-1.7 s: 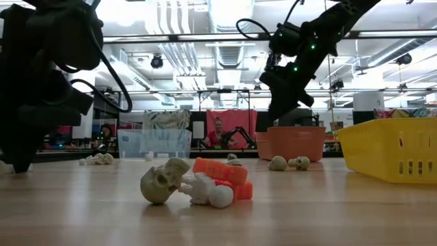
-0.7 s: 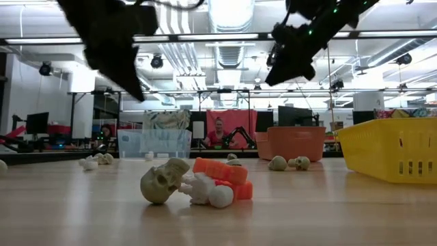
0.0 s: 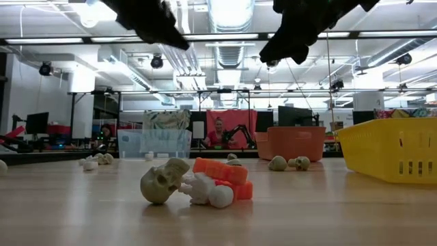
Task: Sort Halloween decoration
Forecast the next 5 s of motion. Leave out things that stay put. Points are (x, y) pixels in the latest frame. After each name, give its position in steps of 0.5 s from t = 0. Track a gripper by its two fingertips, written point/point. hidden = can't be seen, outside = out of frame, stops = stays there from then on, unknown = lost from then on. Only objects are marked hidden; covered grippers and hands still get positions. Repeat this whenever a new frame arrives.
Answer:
small white figurine: (90, 165) (90, 165) (90, 165) (90, 165) (90, 165) hidden hidden (160, 127) (161, 147) (162, 155) (162, 155)
robot's left gripper: (185, 49)/(185, 49) (113, 119)/(113, 119) (93, 156)/(81, 160) (95, 166)/(84, 172) (91, 168)/(91, 168) (131, 132)/(131, 132) (167, 103)/(167, 103) (156, 133)/(156, 133) (152, 135)/(155, 135) (165, 107)/(167, 106) (184, 73)/(185, 70)

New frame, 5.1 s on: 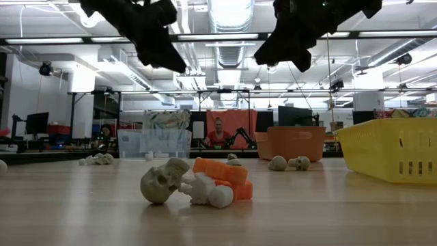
beige toy skull: (232, 159) (232, 159) (232, 159) (232, 159) (232, 159) (232, 159) hidden hidden (225, 147) (219, 134) (221, 121)
robot's left gripper: (183, 70)/(184, 67) (169, 73)/(170, 69) (165, 66)/(167, 62) (158, 62)/(159, 58) (159, 62)/(161, 59) (161, 63)/(162, 60) (161, 63)/(163, 59) (162, 61)/(164, 58) stops
robot's right gripper: (255, 58)/(257, 62) (249, 82)/(251, 85) (238, 111)/(240, 112) (233, 132)/(233, 131) (228, 134)/(230, 131) (225, 139)/(228, 136) (229, 161)/(233, 156) (230, 159)/(231, 158) (225, 141)/(226, 141) (220, 131)/(220, 131) (219, 120)/(219, 120)

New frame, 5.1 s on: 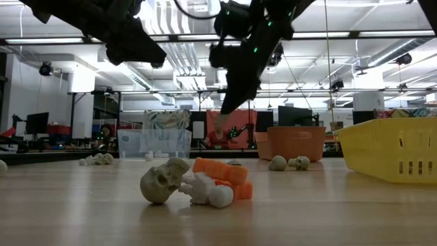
beige toy skull: (221, 119) (332, 76) hidden hidden hidden hidden hidden hidden hidden hidden hidden
beige toy skull: (1, 168) (1, 168) (1, 168) (1, 168) (1, 168) (1, 168) (1, 168) (1, 168) hidden (7, 153) (74, 100)
robot's left gripper: (163, 60)/(164, 56) (162, 62)/(163, 59) (163, 60)/(164, 56) (162, 61)/(163, 56) (149, 73)/(151, 64) (103, 115)/(107, 109) (31, 140)/(34, 138) outside outside/(2, 165) outside (112, 86)/(112, 85)
robot's right gripper: (223, 113)/(223, 113) (331, 63)/(330, 63) (385, 109)/(384, 109) (353, 102)/(347, 106) (260, 75)/(257, 79) (235, 65)/(233, 69) (236, 68)/(233, 70) (235, 68)/(233, 69) (234, 66)/(231, 68) (233, 65)/(231, 67) (265, 71)/(262, 74)

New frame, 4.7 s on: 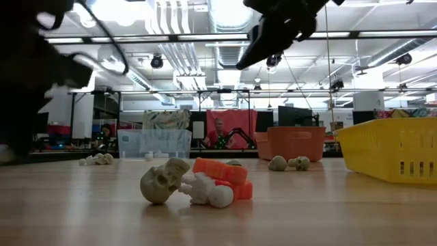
beige toy skull: (7, 153) (119, 65) (212, 19) (276, 43) (313, 60) hidden hidden hidden hidden hidden hidden
robot's left gripper: (19, 155)/(20, 155) (158, 33)/(158, 32) (213, 14)/(212, 13) (281, 33)/(281, 32) (335, 66)/(337, 65) (350, 76)/(355, 71) (340, 71)/(349, 59) (233, 79)/(234, 77) (174, 77)/(174, 70) (99, 121)/(106, 122) (81, 140)/(87, 146)
robot's right gripper: (242, 66)/(239, 68) (257, 67)/(255, 70) (276, 65)/(273, 71) (367, 67)/(363, 74) (373, 45)/(368, 55) (363, 51)/(358, 60) (349, 54)/(347, 62) (329, 71)/(330, 76) (296, 103)/(295, 103) (260, 115)/(257, 113) (261, 114)/(258, 112)

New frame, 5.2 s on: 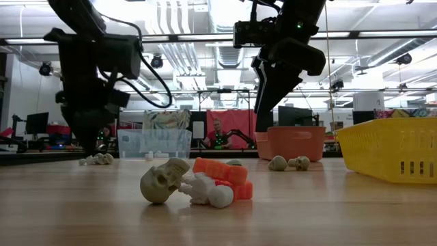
small white figurine: (87, 161) (87, 161) (87, 162) (88, 162) (89, 163) (89, 163) (89, 163) (93, 156) (127, 119) (170, 95) (164, 114)
robot's left gripper: (86, 146)/(90, 152) (83, 156)/(86, 163) (83, 159)/(83, 159) (88, 136)/(88, 136) (92, 133)/(91, 133) (83, 157)/(82, 163) (83, 162)/(83, 164) (82, 159)/(82, 159) (122, 117)/(122, 117) (170, 94)/(170, 94) (157, 135)/(157, 135)
robot's right gripper: (261, 114)/(258, 112) (261, 114)/(258, 112) (261, 114)/(258, 112) (268, 117)/(265, 115) (271, 118)/(267, 117) stops

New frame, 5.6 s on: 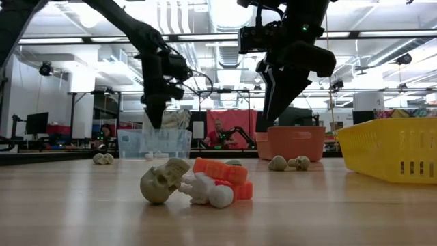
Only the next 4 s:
small white figurine: (157, 136) (156, 145) (156, 153) stops
beige toy skull: (277, 163) (277, 163) (277, 163) (277, 163) (277, 163) (278, 163) (270, 156) (292, 123) (353, 104)
robot's left gripper: (156, 128)/(157, 128) (156, 107)/(158, 106) (163, 71)/(163, 67) (164, 70)/(165, 66) (165, 70)/(165, 67) (165, 70)/(165, 67) (165, 69)/(165, 66) (167, 67)/(167, 63) (167, 65)/(168, 62)
robot's right gripper: (271, 119)/(267, 117) (265, 117)/(264, 116) (250, 108)/(254, 111) (267, 139)/(272, 140) (274, 154)/(279, 154) (276, 168)/(279, 166) (271, 165)/(273, 164) (268, 128)/(269, 129) (373, 97)/(367, 99)

